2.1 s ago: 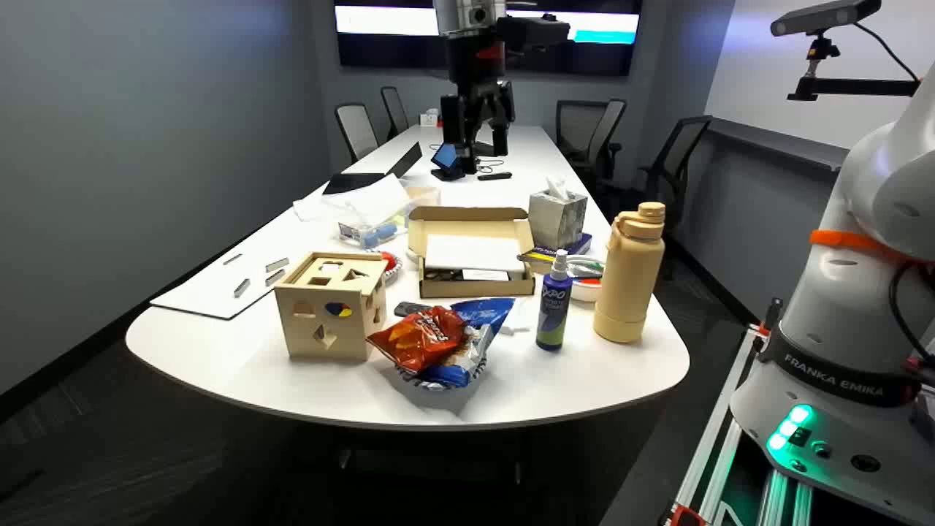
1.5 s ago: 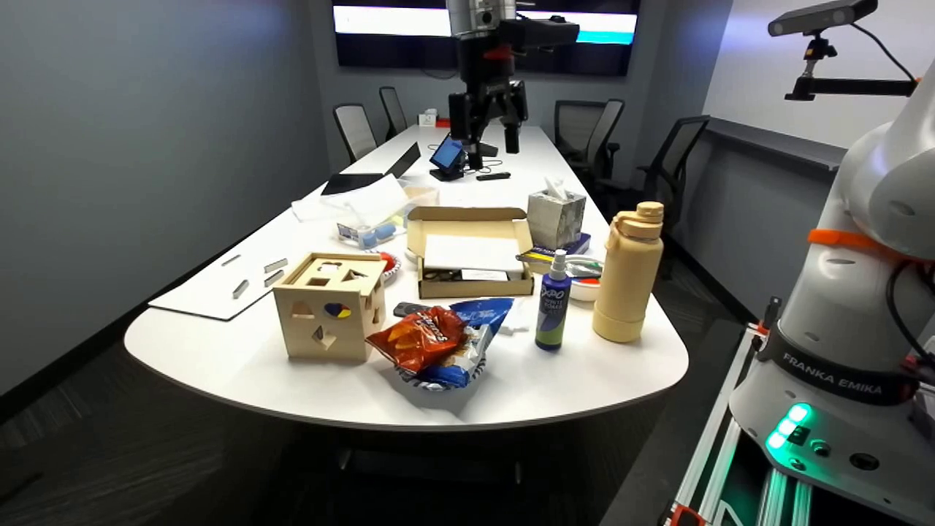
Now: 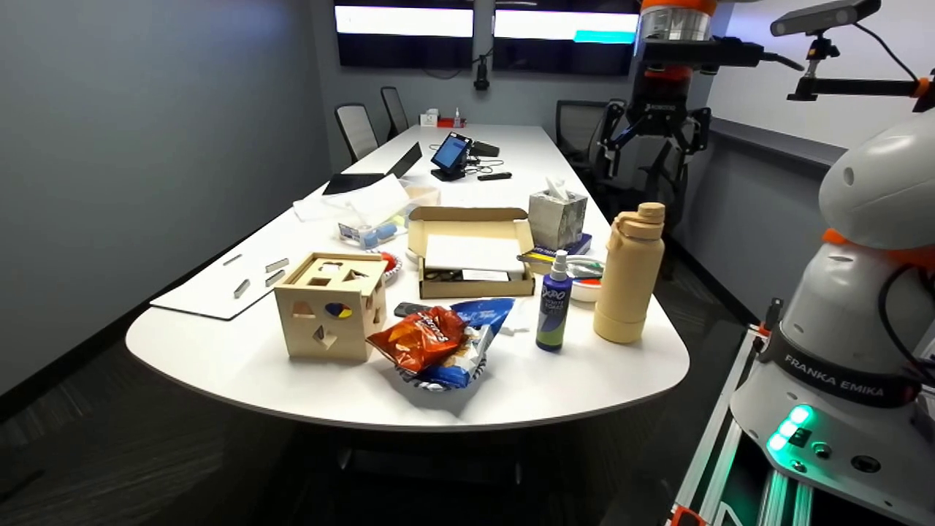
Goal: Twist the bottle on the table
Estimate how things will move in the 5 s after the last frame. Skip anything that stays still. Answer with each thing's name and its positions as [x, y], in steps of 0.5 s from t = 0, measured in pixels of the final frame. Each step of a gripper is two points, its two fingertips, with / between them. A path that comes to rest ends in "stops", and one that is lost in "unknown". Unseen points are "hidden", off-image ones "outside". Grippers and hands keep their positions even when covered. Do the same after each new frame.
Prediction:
gripper: [673, 180]/[616, 177] [678, 181]/[621, 183] [661, 192]/[609, 193] [660, 196]/[611, 194] [672, 201]/[623, 201] [672, 206]/[629, 206] [661, 210]/[638, 211] [661, 210]/[638, 211] [659, 208]/[637, 210] [656, 204]/[637, 207] [645, 201]/[630, 205]

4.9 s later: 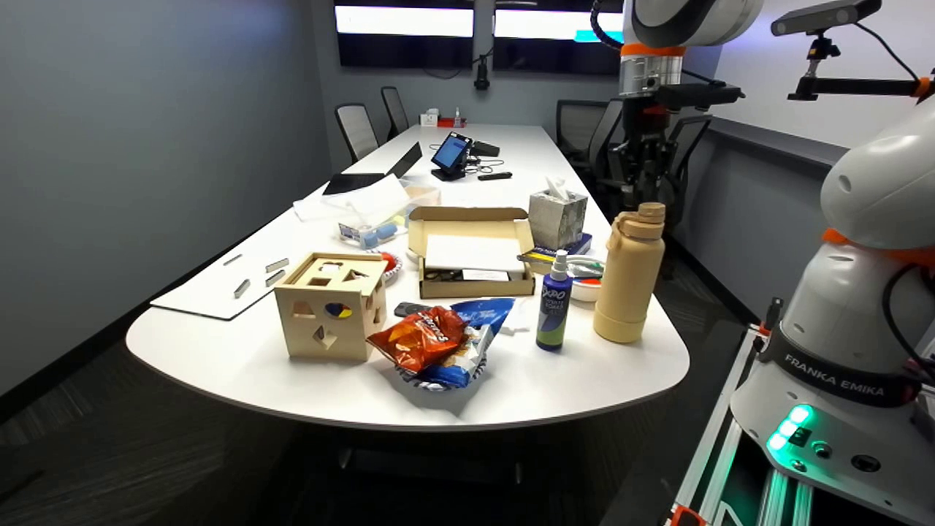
gripper: [648, 201]/[632, 206] [652, 193]/[629, 199] [670, 188]/[632, 195] [666, 198]/[626, 204] [669, 201]/[626, 208] [668, 207]/[635, 211] [664, 210]/[642, 213] [662, 208]/[641, 211] [661, 207]/[643, 211] [658, 204]/[644, 210] [654, 201]/[644, 208]

